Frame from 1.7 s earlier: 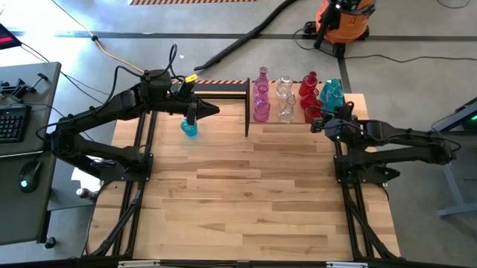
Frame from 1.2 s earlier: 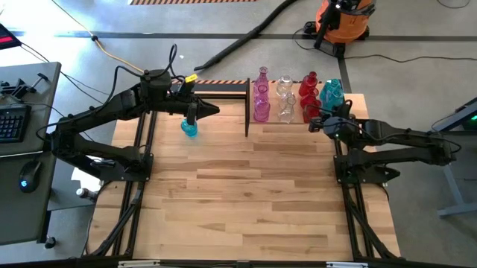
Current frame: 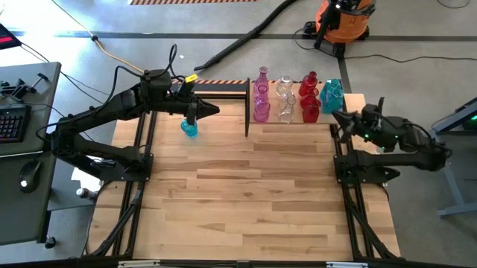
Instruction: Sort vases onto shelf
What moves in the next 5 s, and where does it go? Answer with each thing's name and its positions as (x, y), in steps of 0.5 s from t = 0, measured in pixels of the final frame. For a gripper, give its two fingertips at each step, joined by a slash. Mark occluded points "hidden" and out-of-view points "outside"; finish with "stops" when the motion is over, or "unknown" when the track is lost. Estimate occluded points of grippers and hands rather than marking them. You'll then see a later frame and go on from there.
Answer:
robot's left gripper: (219, 108)/(220, 110) (219, 108)/(220, 110) (219, 109)/(220, 110) (219, 109)/(220, 110) (219, 109)/(220, 110) (219, 109)/(220, 110) (219, 109)/(220, 110) (220, 109)/(221, 110) (222, 126)/(224, 128) (195, 116)/(197, 118) (182, 108)/(185, 111)
robot's right gripper: (331, 111)/(331, 111) (326, 127)/(326, 127) (323, 136)/(323, 136) (313, 146)/(312, 141) (306, 156)/(305, 143) (306, 161)/(304, 147) (306, 161)/(304, 147) (306, 161)/(304, 147) (305, 156)/(305, 143) stops

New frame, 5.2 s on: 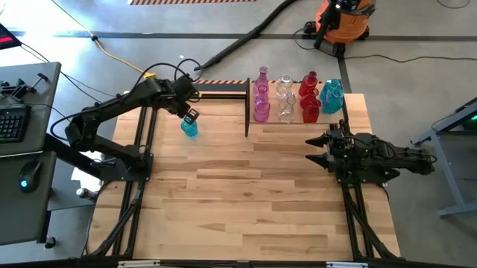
teal glass vase: (189, 127) (189, 127) (189, 127) (189, 128) (189, 129) (191, 129) (197, 134) (202, 144) (214, 151) (231, 154) (248, 152)
robot's left gripper: (181, 107)/(185, 110) (180, 114)/(183, 116) (183, 119)/(186, 121) (185, 122)/(188, 124) (186, 124)/(188, 126) (187, 124)/(187, 124) (192, 128)/(192, 129) (197, 138)/(198, 138) (207, 146)/(207, 147) (224, 149)/(225, 149) (239, 146)/(239, 146)
robot's right gripper: (305, 156)/(305, 143) (305, 156)/(305, 143) (305, 156)/(305, 143) (305, 156)/(305, 143) (305, 156)/(305, 143) (305, 156)/(305, 143) (305, 155)/(305, 143) (305, 152)/(305, 143) (305, 149)/(306, 140) (305, 146)/(306, 140) (305, 143)/(307, 139)

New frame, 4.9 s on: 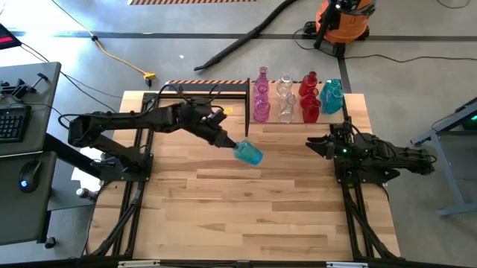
teal glass vase: (247, 152) (251, 153) (251, 161) (247, 168) (240, 174) (235, 179) (232, 180) stops
robot's left gripper: (237, 146)/(237, 147) (241, 147)/(241, 147) (240, 153)/(241, 153) (236, 164)/(237, 164) (231, 169)/(232, 169) (227, 171)/(227, 171) (224, 172)/(225, 172) stops
robot's right gripper: (305, 143)/(307, 139) (306, 141)/(306, 138) (301, 141)/(297, 138) (288, 151)/(284, 143) (271, 161)/(269, 151) (251, 176)/(251, 164) (232, 183)/(235, 168) (223, 193)/(227, 177) stops

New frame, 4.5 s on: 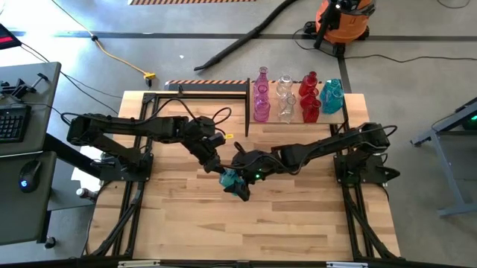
teal glass vase: (232, 182) (232, 183) (233, 184) (234, 185) (236, 184) (244, 170) (253, 153) (269, 137) (289, 121) (305, 114) (316, 111)
robot's left gripper: (225, 172)/(226, 172) (223, 175)/(224, 176) (224, 171)/(225, 172) (223, 175)/(224, 176) (222, 172)/(223, 172) (218, 155)/(218, 157) (200, 129)/(201, 132) (171, 112)/(172, 115) (162, 115)/(164, 118) (168, 122)/(170, 125) (173, 126)/(175, 130)
robot's right gripper: (225, 190)/(228, 179) (225, 192)/(227, 180) (225, 191)/(228, 179) (227, 193)/(230, 181) (228, 193)/(232, 181) (235, 179)/(240, 167) (245, 161)/(250, 149) (258, 143)/(264, 130) (279, 124)/(286, 113) (294, 117)/(302, 106) (305, 115)/(313, 104)

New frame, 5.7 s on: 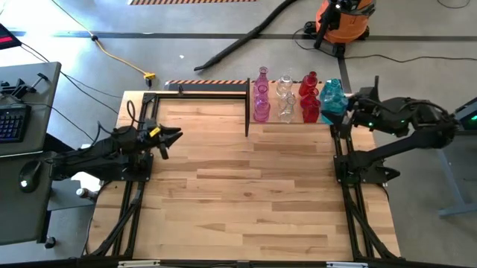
teal glass vase: (334, 107) (353, 103) (362, 102) (355, 109) (347, 116) (341, 122) (339, 123) (337, 123) stops
robot's right gripper: (321, 110)/(329, 100) (339, 106)/(346, 96) (348, 105)/(355, 95) (351, 106)/(358, 95) (339, 115)/(346, 106) (329, 123)/(336, 113) (329, 122)/(336, 114) (326, 123)/(334, 116) (326, 121)/(336, 115) stops

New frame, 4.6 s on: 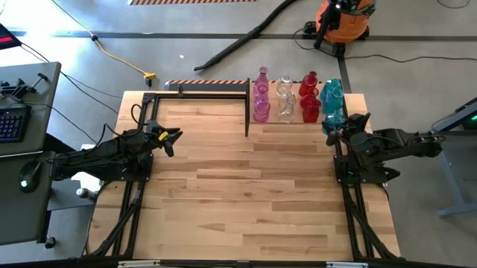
teal glass vase: (334, 124) (334, 122) (334, 120) (335, 118) (335, 116) (334, 115) (334, 113) (334, 112) stops
robot's right gripper: (322, 121)/(332, 117) (322, 120)/(333, 116) (323, 118)/(335, 115) (324, 117)/(337, 114) (324, 115)/(337, 113) (324, 113)/(337, 112) (324, 112)/(338, 111) (323, 112)/(337, 111) (324, 111)/(338, 111) (325, 110)/(339, 110) (326, 107)/(340, 108)

